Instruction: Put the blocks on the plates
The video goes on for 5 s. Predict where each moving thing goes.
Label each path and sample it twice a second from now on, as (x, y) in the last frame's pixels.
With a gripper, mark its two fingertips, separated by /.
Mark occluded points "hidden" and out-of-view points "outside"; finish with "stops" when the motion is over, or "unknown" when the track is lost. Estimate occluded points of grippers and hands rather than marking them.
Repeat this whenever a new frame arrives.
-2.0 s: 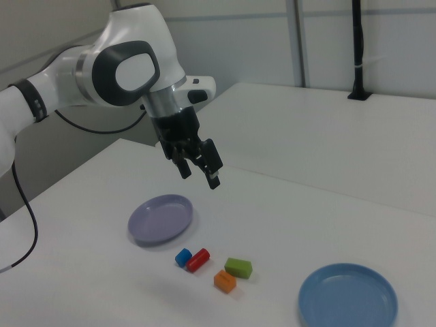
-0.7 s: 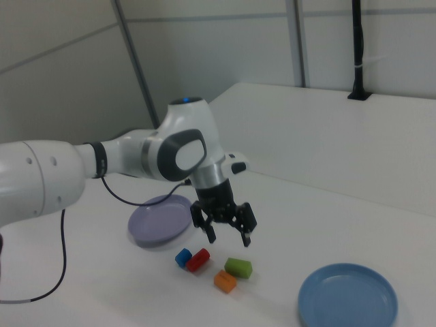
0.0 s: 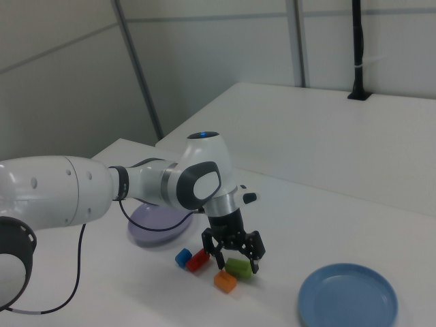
green block: (238, 268) (256, 253) (277, 246) (305, 266) (334, 285) (357, 300) stops
orange block: (225, 281) (225, 281) (225, 281) (225, 281) (225, 281) (225, 281) (225, 281) (225, 281) (225, 281) (246, 279) (273, 277)
gripper: (255, 272)/(224, 268) (253, 275)/(231, 272) (299, 253)/(275, 247) (364, 308)/(337, 296) (356, 296)/(319, 281) (286, 277)/(255, 263) (249, 273)/(217, 264) (233, 284)/(204, 274) (237, 292)/(208, 282) (235, 291)/(217, 284) (244, 281)/(228, 275)

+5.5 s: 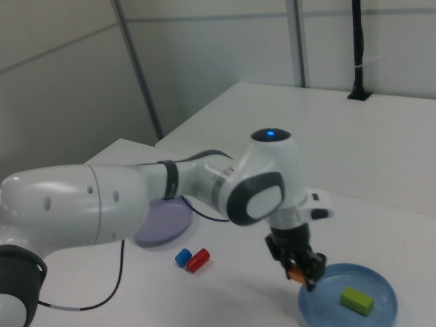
orange block: (300, 274) (310, 283) (321, 291) (329, 298) stops
red cylinder block: (198, 260) (198, 260) (198, 260) (198, 260) (199, 259) (200, 257) (199, 254) (187, 243) (176, 233) (167, 224) (166, 224)
gripper: (308, 287)/(290, 278) (334, 306)/(312, 293) (327, 287)/(296, 269) (249, 253)/(224, 241) (211, 265)/(188, 254) (205, 268)/(193, 263) (203, 252)/(195, 249) (163, 218)/(154, 215) (168, 224)/(159, 222) (173, 221)/(153, 217) (189, 233)/(164, 228)

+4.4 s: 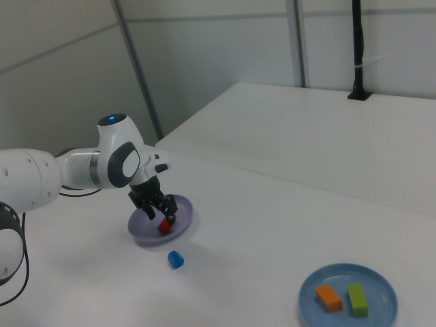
blue block: (176, 259) (175, 259) (175, 259) (174, 259) (174, 258) (173, 258) (175, 254) (173, 246) (165, 230) (157, 213) (144, 222)
gripper: (172, 223)/(154, 219) (184, 226)/(158, 222) (193, 263)/(177, 252) (190, 263)/(174, 251) (186, 259)/(170, 248) (182, 264)/(166, 254) (181, 264)/(173, 258) (188, 242)/(179, 238) (166, 211)/(157, 208) (169, 220)/(154, 214) (173, 210)/(150, 201)

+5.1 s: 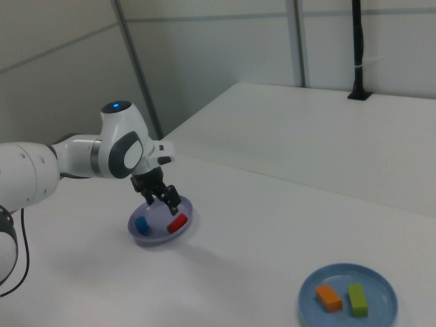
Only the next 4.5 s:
gripper: (175, 213)/(153, 204) (199, 217)/(175, 208) (206, 202)/(180, 190) (211, 202)/(184, 191) (225, 203)/(196, 190) (227, 196)/(198, 182) (222, 195)/(193, 181) stops

